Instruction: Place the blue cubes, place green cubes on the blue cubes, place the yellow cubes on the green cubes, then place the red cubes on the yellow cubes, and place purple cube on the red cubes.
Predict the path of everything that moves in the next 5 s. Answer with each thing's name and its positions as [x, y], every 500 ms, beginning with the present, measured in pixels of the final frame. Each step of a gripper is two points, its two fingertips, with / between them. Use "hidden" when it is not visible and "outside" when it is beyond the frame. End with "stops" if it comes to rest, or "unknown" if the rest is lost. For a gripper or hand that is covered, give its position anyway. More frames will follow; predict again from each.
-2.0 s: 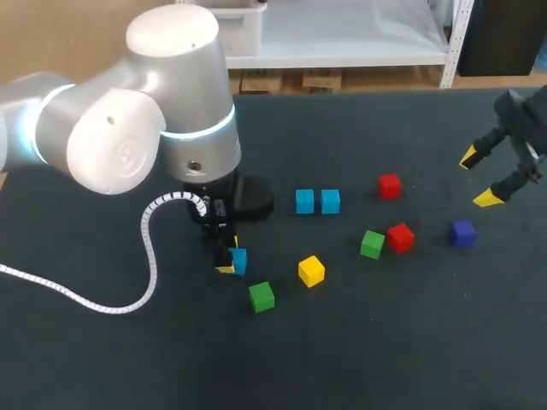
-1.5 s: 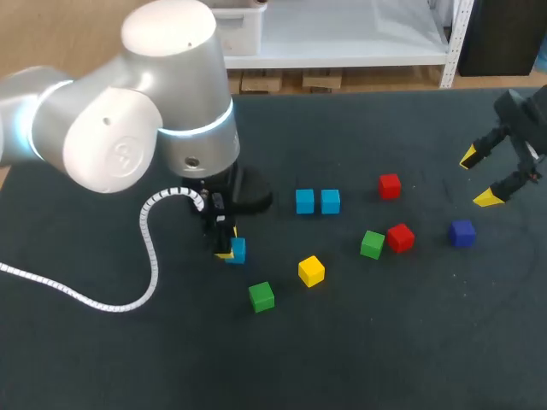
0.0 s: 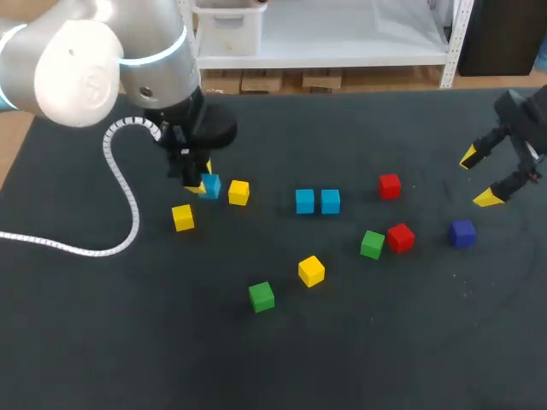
blue cube: [209, 186] [245, 185] [264, 193] [276, 201] [275, 202] [276, 202] stops
robot's left gripper: [205, 175]/[201, 188] [241, 172]/[236, 185] [268, 188]/[266, 201] [269, 192]/[268, 203] [270, 192]/[269, 204] stops

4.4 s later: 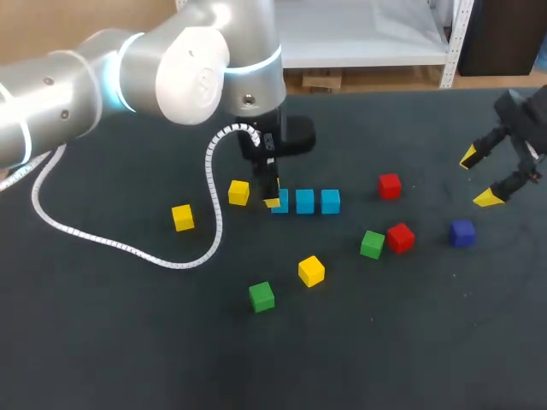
robot's left gripper: [274, 192]/[274, 203] [274, 193]/[274, 204] [273, 192]/[273, 206] [265, 182]/[264, 213] [239, 171]/[233, 206] [217, 173]/[208, 210] [220, 184]/[189, 225] [240, 217]/[192, 254] [224, 200]/[173, 228] [223, 204]/[171, 231] [275, 236]/[222, 260]

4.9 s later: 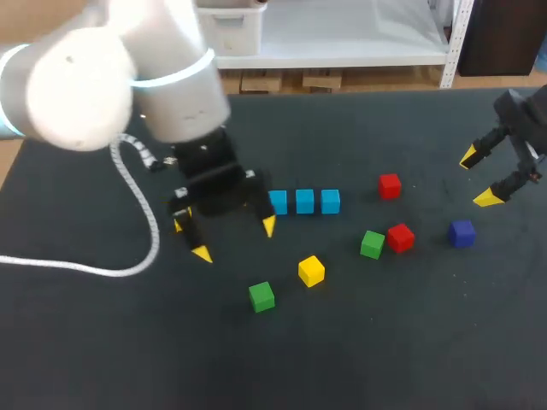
green cube: [262, 296] [262, 296] [262, 296] [262, 296] [262, 296] [267, 277] [273, 252] [283, 227] [298, 204] [294, 193] [291, 191]
robot's left gripper: [266, 232]/[212, 255] [292, 257]/[239, 278] [287, 278]/[236, 302] [286, 284]/[234, 305] [280, 284]/[249, 296] [273, 288]/[255, 295] [279, 263]/[263, 273] [287, 212]/[275, 224] [301, 193]/[294, 206] [290, 185]/[287, 197] [284, 186]/[284, 198]

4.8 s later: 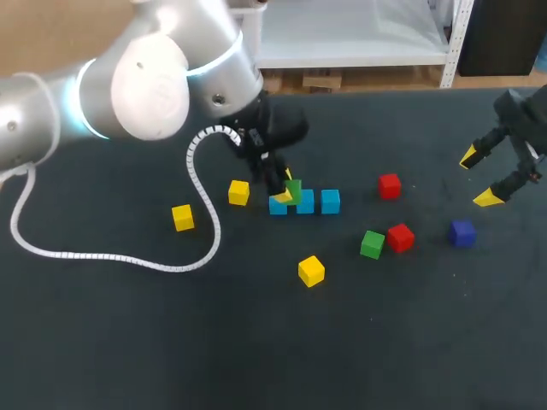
robot's left gripper: [287, 186]/[286, 198] [283, 184]/[283, 196] [285, 180]/[285, 192] [286, 183]/[287, 194] [285, 182]/[285, 193] [284, 182]/[284, 194] [287, 182]/[287, 194] [287, 181]/[287, 196] [288, 169]/[286, 203] [294, 173]/[283, 211] [234, 173]/[231, 214]

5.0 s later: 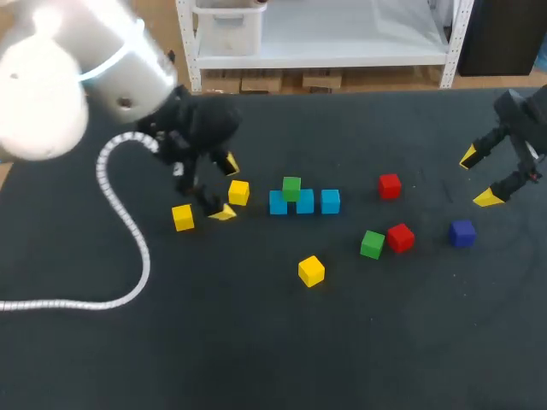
robot's left gripper: [234, 173]/[231, 214] [213, 175]/[208, 222] stops
robot's right gripper: [477, 201]/[465, 167] [477, 201]/[465, 167] [476, 201]/[463, 166] [456, 194]/[425, 151] [430, 229]/[383, 192] [404, 259]/[354, 232] [384, 262]/[341, 244] [382, 257]/[340, 240] [384, 248]/[346, 234] [384, 241]/[357, 232] [381, 241]/[364, 235]

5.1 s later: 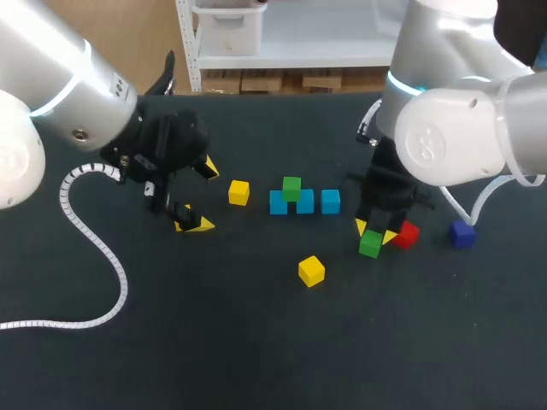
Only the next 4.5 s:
green cube: [371, 243] [368, 213] [370, 195] [359, 190] [348, 185] [330, 182] [322, 183] [320, 186] stops
robot's right gripper: [381, 240]/[364, 234] [380, 213]/[367, 202] [382, 199]/[376, 186] [382, 198]/[379, 186] [357, 190]/[356, 178] [340, 185]/[339, 172] [329, 188]/[328, 175] [328, 190]/[328, 177] stops

